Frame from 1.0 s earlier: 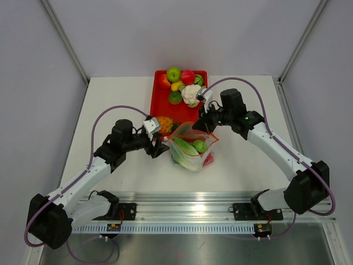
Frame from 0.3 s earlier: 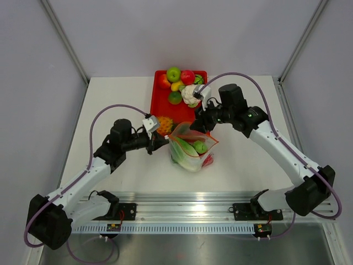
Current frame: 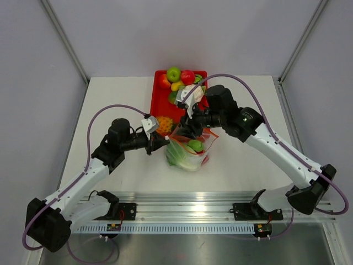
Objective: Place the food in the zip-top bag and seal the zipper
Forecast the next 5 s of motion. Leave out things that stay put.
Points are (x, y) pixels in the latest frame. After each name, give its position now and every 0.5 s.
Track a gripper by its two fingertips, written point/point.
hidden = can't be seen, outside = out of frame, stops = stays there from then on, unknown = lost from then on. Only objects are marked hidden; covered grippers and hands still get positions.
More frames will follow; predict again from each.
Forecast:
clear zip-top bag with vegetables: (189, 149) (188, 149) (188, 150) (188, 150) (188, 151) (187, 153) (186, 155) (185, 156) (186, 156) (187, 156) (189, 157)
robot's left gripper: (170, 141)/(170, 141) (170, 142)/(170, 142) (169, 142)/(169, 142) (169, 142)/(169, 142) (168, 141)/(168, 141) (166, 139)/(166, 139) (163, 136)/(163, 136) (156, 130)/(156, 130) (150, 123)/(150, 123) (165, 127)/(172, 143) (175, 135)/(179, 152)
robot's right gripper: (177, 133)/(179, 126) (172, 139)/(173, 131) (170, 142)/(170, 134) (166, 143)/(166, 137) (166, 138)/(166, 138) (172, 139)/(172, 139) (185, 146)/(185, 146) (202, 154)/(202, 154) (209, 159)/(209, 159) (207, 156)/(207, 156) (206, 149)/(206, 149)

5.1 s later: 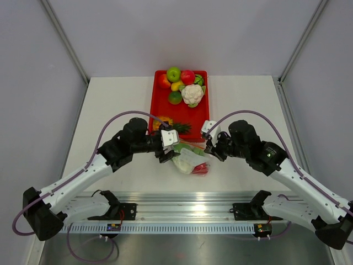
clear zip-top bag with vegetables: (190, 157) (190, 158) (190, 158) (190, 158) (191, 159) (188, 160) (188, 161) (187, 160) (191, 157) (211, 146) (234, 127)
robot's left gripper: (177, 136)/(181, 153) (186, 139)/(188, 148) (188, 144)/(188, 144) (190, 139)/(191, 149) (191, 148)/(191, 148) (184, 146)/(184, 146) (183, 147)/(183, 147) (183, 146)/(183, 146) (184, 146)/(184, 146) (177, 127)/(183, 143) (148, 104)/(165, 120)
robot's right gripper: (205, 149)/(205, 149) (204, 148)/(204, 148) (204, 147)/(204, 147) (204, 147)/(204, 147) (204, 147)/(204, 147) (207, 148)/(207, 148) (210, 151)/(210, 151) (206, 154)/(210, 144) (196, 147)/(196, 147) (220, 129)/(220, 129) (260, 103)/(260, 103)

